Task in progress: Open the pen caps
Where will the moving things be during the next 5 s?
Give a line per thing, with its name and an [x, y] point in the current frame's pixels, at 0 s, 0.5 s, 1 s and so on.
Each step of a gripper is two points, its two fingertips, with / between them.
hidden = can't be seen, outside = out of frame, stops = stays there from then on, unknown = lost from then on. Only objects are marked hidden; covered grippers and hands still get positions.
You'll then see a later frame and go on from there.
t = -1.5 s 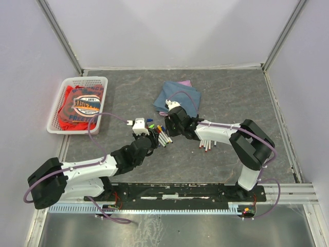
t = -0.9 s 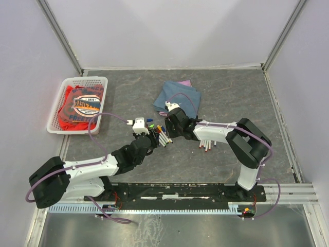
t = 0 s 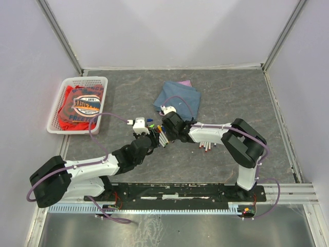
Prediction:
white pen with blue tip: [168, 136] [169, 136] [170, 136] [170, 138] [168, 139] [167, 140] [167, 141] [168, 143] [180, 136] [191, 137] [196, 139]
robot's left gripper: [152, 133]/[158, 133] [152, 134]/[160, 134] [156, 132]/[165, 131] [160, 131]/[168, 129] [161, 130]/[168, 127] [162, 129]/[166, 127] [164, 127]/[164, 127] [162, 120]/[162, 120] [148, 125]/[148, 125] [142, 129]/[142, 129] [141, 131]/[142, 131]
robot's right gripper: [168, 136]/[170, 135] [170, 135]/[170, 135] [175, 137]/[175, 137] [170, 139]/[170, 139] [167, 139]/[167, 139] [166, 139]/[166, 139] [166, 139]/[166, 139] [168, 143]/[168, 143] [180, 135]/[180, 135] [192, 135]/[192, 135] [196, 137]/[196, 137]

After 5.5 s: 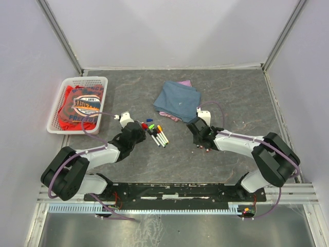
white pen with orange tip: [164, 135] [164, 135] [164, 135] [164, 135] [165, 135] [167, 135] [168, 137] [166, 139] [164, 140] [167, 140] [172, 140]
orange pen cap: [159, 128] [159, 128] [159, 128] [159, 128] [160, 128] hidden [163, 130] [162, 131] [160, 132] [162, 129] [165, 124]
robot's left gripper: [139, 133]/[144, 131] [139, 131]/[146, 128] [143, 132]/[149, 130] [143, 132]/[149, 130] [143, 132]/[149, 130] [143, 133]/[150, 131] [150, 130]/[157, 127] [158, 130]/[164, 127] [161, 128]/[163, 127] [165, 125]/[165, 125] [168, 123]/[168, 123]
robot's right gripper: [196, 138]/[201, 138] [180, 133]/[186, 132] [165, 133]/[170, 131] [161, 132]/[166, 130] [163, 134]/[167, 132] [166, 134]/[166, 133] [171, 139]/[171, 139] [164, 137]/[164, 137] [162, 138]/[162, 138] [166, 137]/[166, 137] [169, 135]/[169, 135]

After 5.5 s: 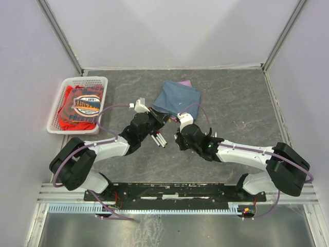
white pen with orange tip: [177, 140] [188, 140] [194, 140] [196, 141] [197, 142] hidden [197, 142] stops
orange pen cap: [169, 120] hidden hidden hidden [148, 142] stops
robot's left gripper: [169, 114]/[169, 114] [150, 127]/[150, 127] [145, 135]/[145, 135] [144, 135]/[146, 135] [143, 136]/[146, 136] [142, 136]/[147, 134] stops
robot's right gripper: [177, 140]/[177, 140] [188, 137]/[188, 137] [194, 138]/[194, 138] [196, 139]/[197, 139] [194, 138]/[199, 137] [180, 135]/[185, 134] [164, 135]/[169, 133] [161, 136]/[166, 134] [161, 135]/[165, 133] [163, 137]/[167, 135] [164, 137]/[164, 137]

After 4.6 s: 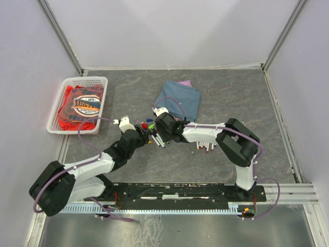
robot's left gripper: [140, 136]/[147, 133] [142, 136]/[149, 133] [150, 134]/[157, 132] [155, 133]/[161, 130] [157, 131]/[160, 129] [158, 130]/[159, 129] [159, 129]/[159, 129] [159, 127]/[159, 127] [161, 128]/[161, 128] [160, 128]/[161, 128] [162, 121]/[162, 120]
robot's right gripper: [163, 137]/[166, 135] [164, 137]/[164, 137] [166, 139]/[166, 139] [163, 140]/[163, 140] [162, 140]/[162, 140] [161, 140]/[161, 140] [161, 139]/[161, 139] [160, 138]/[160, 138] [158, 136]/[159, 136] [159, 136]/[159, 136] [162, 129]/[162, 129]

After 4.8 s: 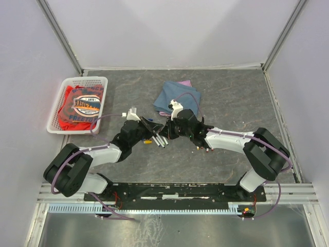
white pen with dark red tip: [164, 137] [168, 133] [172, 140] [183, 139] [192, 140] [195, 141] stops
robot's left gripper: [161, 125]/[161, 125] [164, 120]/[165, 120] [156, 112]/[157, 112] [147, 118]/[147, 117] [139, 127]/[140, 127] [139, 130]/[139, 130] [138, 131]/[141, 130] [138, 131]/[140, 129] [136, 129]/[141, 127] stops
robot's right gripper: [161, 133]/[161, 133] [164, 129]/[164, 129] [167, 136]/[167, 136] [182, 134]/[182, 134] [191, 136]/[191, 136] [195, 136]/[195, 136] [196, 136]/[197, 136] [192, 134]/[194, 134] [169, 135]/[172, 134] [161, 137]/[164, 136] [161, 138]/[163, 136]

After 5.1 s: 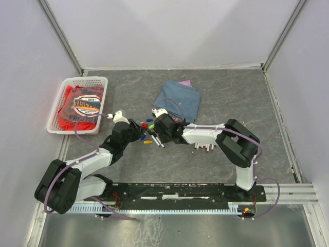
white pen with dark tip: [160, 138] hidden hidden [161, 138] [160, 139] [159, 139] [159, 139] [160, 138] [161, 133] [162, 135] [168, 138]
black pen cap: [155, 131] [155, 131] [160, 130] [156, 131] [155, 131] [154, 131] [154, 131] [154, 130] [156, 129] [156, 129] [156, 121]
robot's left gripper: [138, 130]/[143, 128] [139, 130]/[144, 128] [145, 127]/[151, 124] [151, 126]/[156, 123] [153, 126]/[158, 123] [155, 127]/[157, 125] [156, 127]/[156, 126] [156, 125]/[157, 125] [158, 125]/[159, 124] [158, 125]/[159, 125] [158, 119]/[159, 118]
robot's right gripper: [161, 138]/[163, 137] [162, 138]/[162, 138] [167, 140]/[167, 140] [162, 140]/[162, 140] [160, 139]/[160, 139] [159, 138]/[159, 138] [159, 139]/[159, 139] [159, 137]/[159, 137] [158, 135]/[158, 134] [160, 135]/[160, 135] [164, 132]/[164, 132]

